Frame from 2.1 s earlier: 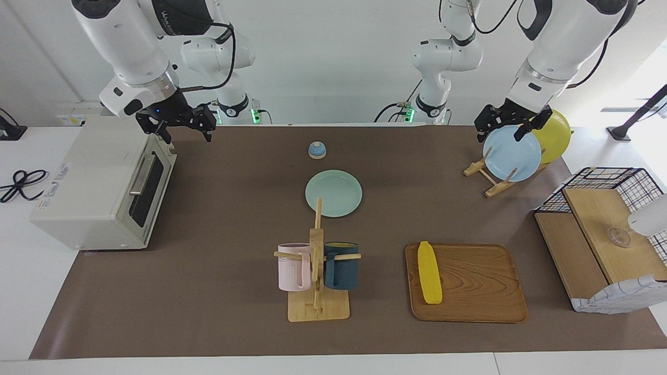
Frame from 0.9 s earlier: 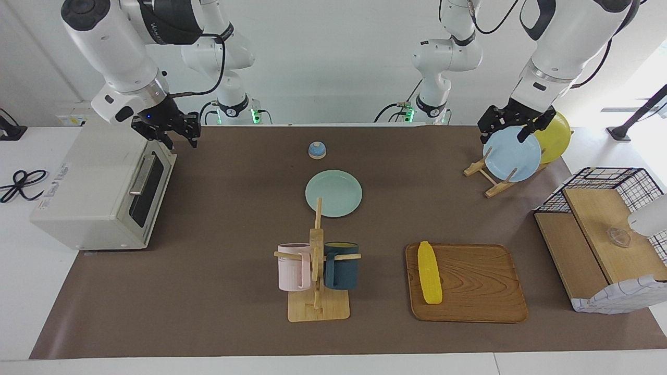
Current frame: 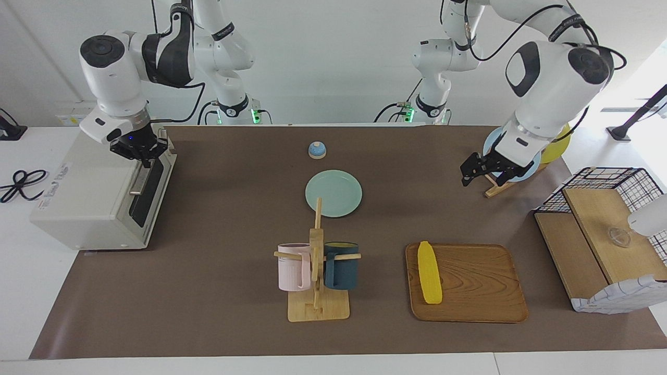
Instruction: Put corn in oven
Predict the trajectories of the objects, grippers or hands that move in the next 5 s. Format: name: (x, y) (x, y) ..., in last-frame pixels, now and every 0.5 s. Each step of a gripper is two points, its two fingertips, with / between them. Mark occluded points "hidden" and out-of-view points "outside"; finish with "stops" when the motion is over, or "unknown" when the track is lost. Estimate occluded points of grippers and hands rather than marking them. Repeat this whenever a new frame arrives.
yellow corn cob: (429, 273) (429, 273) (429, 273) (429, 273) (429, 273) (430, 273) (434, 272) (435, 261) (418, 228) (361, 192) (341, 190)
glass oven door: (149, 192) (149, 192) (149, 192) (150, 192) (156, 192) (163, 193) (169, 195) (177, 200) (182, 205) stops
robot's left gripper: (467, 184)/(499, 184) (434, 230)/(465, 231) (424, 258)/(454, 259) (426, 270)/(457, 270) (419, 271)/(449, 271) (420, 272)/(449, 272) (426, 274)/(444, 274) (427, 266)/(445, 266) (409, 216)/(427, 216) (345, 190)/(362, 189) (325, 187)/(341, 186)
robot's right gripper: (147, 166)/(147, 166) (146, 170)/(147, 170) (147, 171)/(147, 171) (149, 171)/(149, 171) (169, 175)/(170, 175) (189, 183)/(189, 183) (194, 186)/(194, 186) (203, 197)/(203, 197) (211, 202)/(211, 202) (211, 198)/(211, 198) (218, 191)/(223, 191)

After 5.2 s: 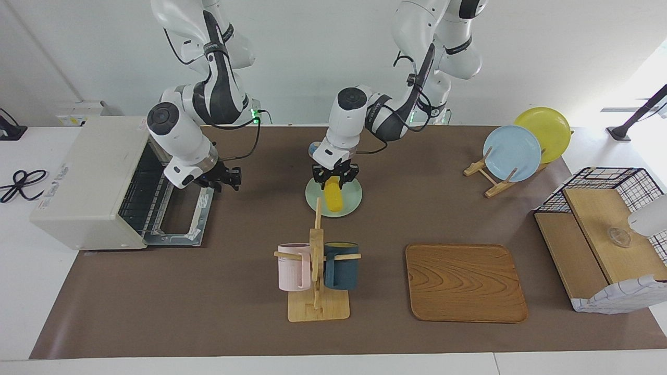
yellow corn cob: (332, 189) (332, 190) (331, 191) (330, 191) (329, 191) (329, 191) (329, 191) (328, 190) (321, 187) (311, 184) (278, 180)
light green plate: (333, 194) (333, 194) (333, 194) (333, 194) (333, 194) (333, 194) (333, 194) (332, 193) (325, 189) (313, 184) (279, 180)
robot's left gripper: (323, 190)/(338, 189) (323, 193)/(338, 192) (321, 191)/(347, 191) (352, 177)/(381, 177) (423, 161)/(454, 161) (487, 147)/(519, 146) (488, 135)/(522, 134) stops
robot's right gripper: (221, 190)/(236, 189) (231, 188)/(256, 185) (226, 186)/(255, 182) (240, 177)/(269, 172) (293, 153)/(323, 152) (345, 164)/(373, 167) (357, 187)/(372, 189) (355, 188)/(364, 189) (356, 188)/(357, 188) (343, 181)/(343, 181) (310, 182)/(311, 182)

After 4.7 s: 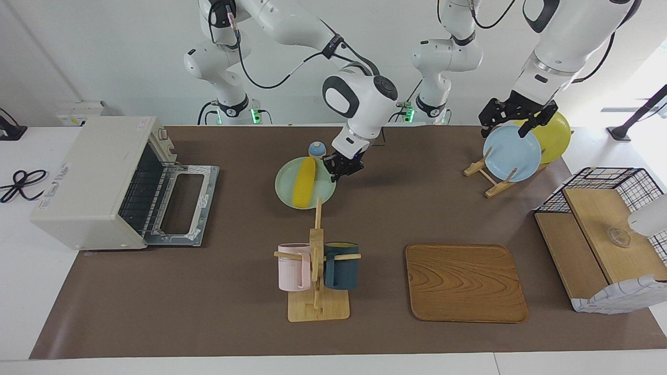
yellow corn cob: (304, 182) (254, 177) (215, 172) (181, 184) (159, 190) (152, 189) stops
light green plate: (305, 182) (256, 177) (218, 172) (186, 184) (163, 192) (156, 191) stops
robot's right gripper: (333, 181)/(334, 181) (288, 177)/(289, 177) (250, 169)/(251, 169) (216, 182)/(217, 182) (193, 186)/(194, 186) (181, 184)/(182, 184) (177, 184)/(178, 184) (168, 184)/(182, 184) (167, 185)/(181, 185) (204, 181)/(204, 181) (230, 183)/(231, 183)

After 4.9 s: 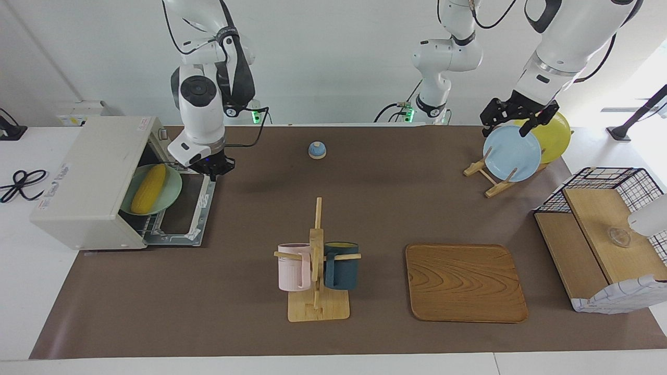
light green plate: (152, 190) (152, 190) (152, 190) (152, 190) (147, 188) (139, 187) hidden hidden hidden hidden hidden
glass oven door: (182, 205) (182, 205) (182, 205) (182, 205) (179, 202) (169, 195) (156, 193) (149, 192) stops
robot's right gripper: (228, 180)/(228, 180) (225, 189)/(225, 189) (219, 189)/(220, 189) (217, 189)/(217, 189) (212, 184)/(212, 184) (195, 178)/(195, 178) (168, 169)/(168, 169) (141, 162)/(141, 162) (142, 158)/(142, 158) (175, 149)/(180, 148) (167, 144)/(196, 140)

